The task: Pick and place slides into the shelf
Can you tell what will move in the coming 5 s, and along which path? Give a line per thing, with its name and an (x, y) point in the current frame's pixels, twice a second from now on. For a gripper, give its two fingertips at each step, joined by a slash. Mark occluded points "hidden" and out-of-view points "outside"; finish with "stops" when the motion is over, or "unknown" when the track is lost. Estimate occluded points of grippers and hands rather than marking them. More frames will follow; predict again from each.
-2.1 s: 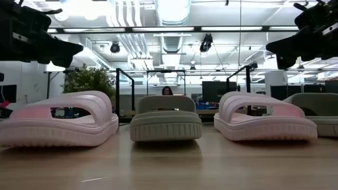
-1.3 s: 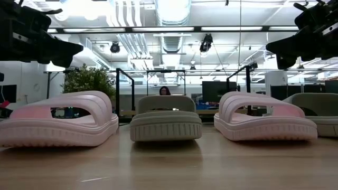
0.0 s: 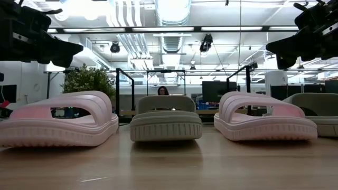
robot's left gripper: (79, 49)/(79, 49) (79, 49)/(79, 49) (80, 45)/(80, 45) (84, 37)/(84, 37) (89, 33)/(86, 23) (91, 24)/(88, 13) (93, 26)/(90, 16) (93, 27)/(90, 17) stops
robot's right gripper: (267, 48)/(267, 48) (266, 48)/(266, 48) (266, 46)/(266, 46) (260, 44)/(260, 44) (273, 2)/(267, 14) outside outside/(261, 10) outside outside/(300, 6) (329, 39)/(320, 43) (311, 83)/(306, 79)

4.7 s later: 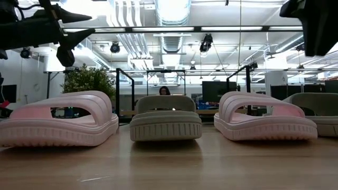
grey-beige slide sandal: (323, 115) (323, 115) (323, 115) (323, 115) (323, 115) (319, 101) (311, 78) (303, 55) (258, 25) (226, 21) (214, 39)
robot's right gripper: (318, 59)/(310, 59) (318, 87)/(312, 81) (310, 70)/(297, 63) (316, 88)/(303, 76) (317, 109)/(305, 94) (301, 106)/(295, 94) (306, 107)/(306, 105) (295, 73)/(295, 72) (243, 28)/(243, 28) (221, 22)/(221, 22) (208, 38)/(208, 38)

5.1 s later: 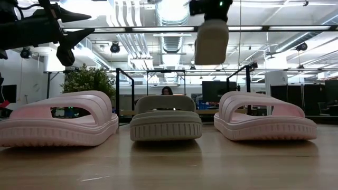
grey-beige slide sandal: (212, 43) (208, 58) (212, 78) (215, 88) (218, 97) (219, 100) stops
robot's right gripper: (208, 44)/(208, 44) (203, 57)/(203, 57) (205, 75)/(205, 75) (207, 84)/(207, 84) (211, 90)/(211, 90) (213, 94)/(213, 94) (217, 98)/(216, 96) (221, 98)/(220, 93) (218, 84)/(218, 80) (207, 74)/(209, 73) (205, 32)/(206, 41)

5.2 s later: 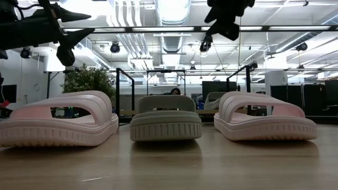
robot's left gripper: (94, 28)/(91, 17) (94, 9)/outside outside outside (148, 3)/outside outside (169, 18)/(170, 15) (171, 71)/(172, 76) (169, 91)/(169, 99) (168, 95)/(169, 104) (168, 101)/(169, 106)
robot's right gripper: (206, 23)/(207, 33) outside outside outside outside outside outside outside outside stops

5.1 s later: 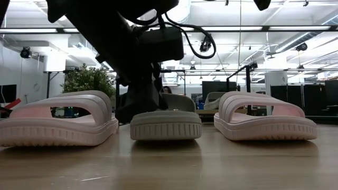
grey-beige slide sandal: (166, 117) (173, 90) (182, 67) (191, 51) (194, 46) (190, 58) (191, 74) (192, 83) (193, 93) (195, 98) (197, 99)
robot's left gripper: (169, 102)/(169, 105) (171, 91)/(171, 91) (182, 44)/(182, 44) (186, 37)/(186, 37) (190, 34)/(190, 34) (186, 48)/(186, 48) (189, 69)/(189, 69) (193, 80)/(193, 80) (191, 81)/(191, 81) (192, 87)/(192, 87) (195, 91)/(195, 91)

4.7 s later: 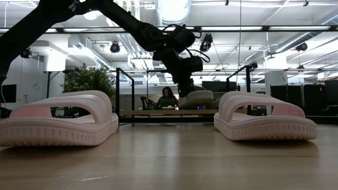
robot's left gripper: (193, 87)/(193, 87) (196, 90)/(196, 90) (198, 87)/(198, 87) (199, 83)/(200, 88) (198, 75)/(201, 80) (200, 36)/(205, 38) outside outside outside outside outside

